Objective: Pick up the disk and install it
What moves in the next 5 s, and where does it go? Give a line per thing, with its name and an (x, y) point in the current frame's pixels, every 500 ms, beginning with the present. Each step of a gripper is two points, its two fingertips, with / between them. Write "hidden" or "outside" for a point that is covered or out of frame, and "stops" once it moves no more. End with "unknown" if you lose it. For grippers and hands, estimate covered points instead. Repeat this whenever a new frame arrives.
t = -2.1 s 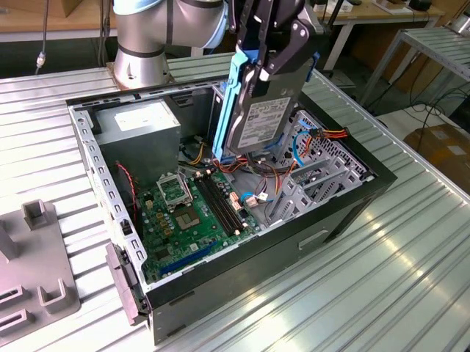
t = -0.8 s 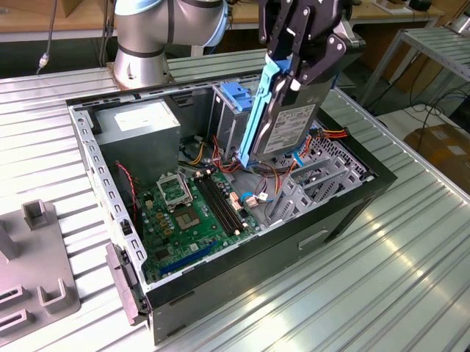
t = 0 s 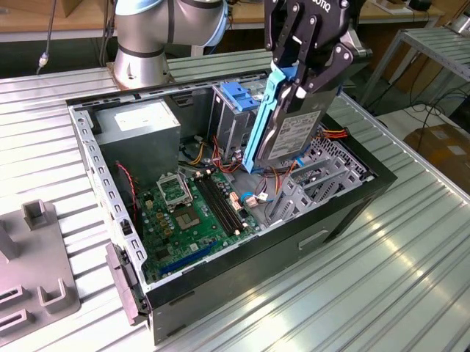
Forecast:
hard disk in blue caddy: (295, 119) (299, 122) (303, 126) (311, 127) (316, 129) (326, 129) (332, 128) (339, 126) (343, 126) stops
gripper: (279, 95)/(292, 109) (283, 99)/(297, 113) (288, 102)/(302, 116) (296, 104)/(310, 117) (303, 104)/(317, 118) (313, 105)/(327, 117) (319, 104)/(333, 117) (327, 103)/(341, 115) (333, 102)/(347, 113) stops

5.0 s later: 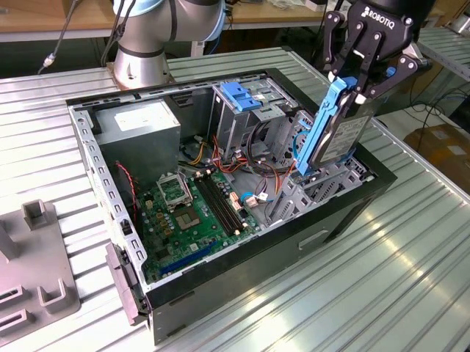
hard disk in blue caddy: (344, 125) (345, 127) (344, 130) (342, 132) (341, 132) (341, 132) (340, 133) (339, 134) (338, 136) stops
gripper: (334, 101)/(348, 113) (335, 104)/(349, 116) (334, 107)/(348, 119) (332, 108)/(345, 120) (331, 109)/(345, 120) (331, 109)/(345, 120) (331, 109)/(345, 121) (329, 111)/(343, 123) stops

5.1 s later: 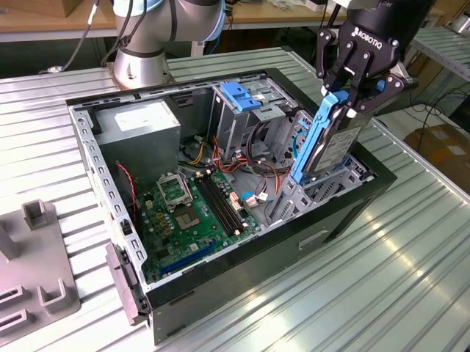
hard disk in blue caddy: (336, 137) (335, 138) (334, 140) (332, 143) (330, 147) (330, 148) (329, 150) (327, 153) (321, 165) (312, 184) (306, 195)
gripper: (327, 114)/(340, 126) (326, 116)/(339, 128) (325, 118)/(338, 130) (323, 121)/(336, 133) (321, 124)/(334, 136) (320, 127)/(332, 139) (320, 127)/(332, 139) (320, 127)/(332, 139) (318, 125)/(334, 140) (318, 129)/(332, 142) (321, 139)/(324, 142)

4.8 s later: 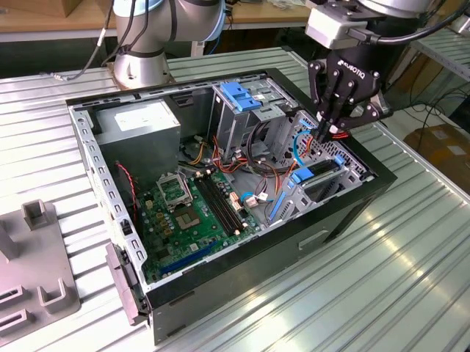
gripper: (320, 136)/(326, 142) (324, 144)/(324, 144) (325, 148)/(325, 148) (325, 153)/(325, 153) (322, 159)/(322, 159) (320, 162)/(320, 162) (320, 165)/(320, 165) (318, 168)/(318, 168) (316, 171)/(317, 171) (318, 168)/(318, 168) (320, 164)/(320, 164)

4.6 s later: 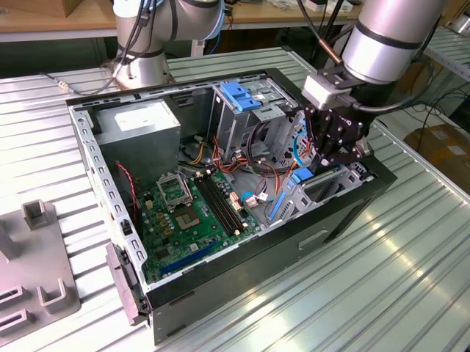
gripper: (319, 167)/(319, 167) (320, 164)/(321, 164) (321, 164)/(321, 165) (321, 164)/(321, 164) (325, 163)/(325, 163) (332, 159)/(332, 159) (336, 155)/(336, 155) (337, 154)/(337, 154) (338, 153)/(338, 153) (339, 152)/(339, 152) (342, 148)/(342, 148)

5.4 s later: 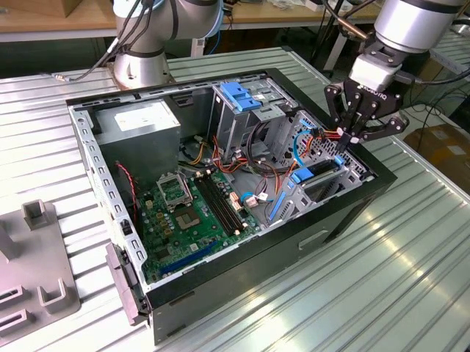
gripper: (343, 146)/(343, 146) (343, 145)/(343, 145) (344, 144)/(344, 145) (344, 141)/(353, 144) (346, 139)/(358, 143) (347, 131)/(359, 135) (345, 128)/(357, 131) stops

